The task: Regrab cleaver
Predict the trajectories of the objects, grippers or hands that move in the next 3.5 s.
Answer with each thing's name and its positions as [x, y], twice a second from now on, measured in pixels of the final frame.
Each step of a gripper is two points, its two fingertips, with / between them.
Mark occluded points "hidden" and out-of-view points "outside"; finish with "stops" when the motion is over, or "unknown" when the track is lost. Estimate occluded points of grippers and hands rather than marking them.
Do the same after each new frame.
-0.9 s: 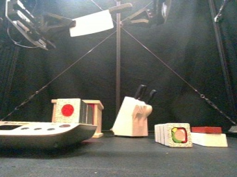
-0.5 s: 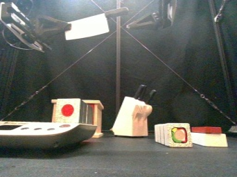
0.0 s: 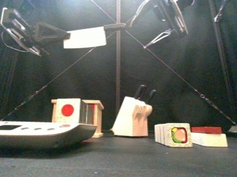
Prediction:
cleaver with black handle: [90, 36] [90, 37] [89, 44] [88, 51] [87, 54] [88, 55] [88, 56] [87, 58]
robot's left gripper: [65, 34]/[64, 33] [66, 36]/[64, 34] [66, 37]/[65, 36] [65, 46]/[64, 44] [65, 47]/[64, 46] [65, 47]/[64, 46] [65, 48]/[64, 47] [65, 49]/[63, 48]
robot's right gripper: [133, 23]/[145, 43] [140, 31]/[154, 46] [136, 38]/[148, 54] [122, 28]/[128, 48] [117, 38]/[122, 56] [115, 44]/[119, 60] [112, 45]/[117, 59] [115, 51]/[116, 56]

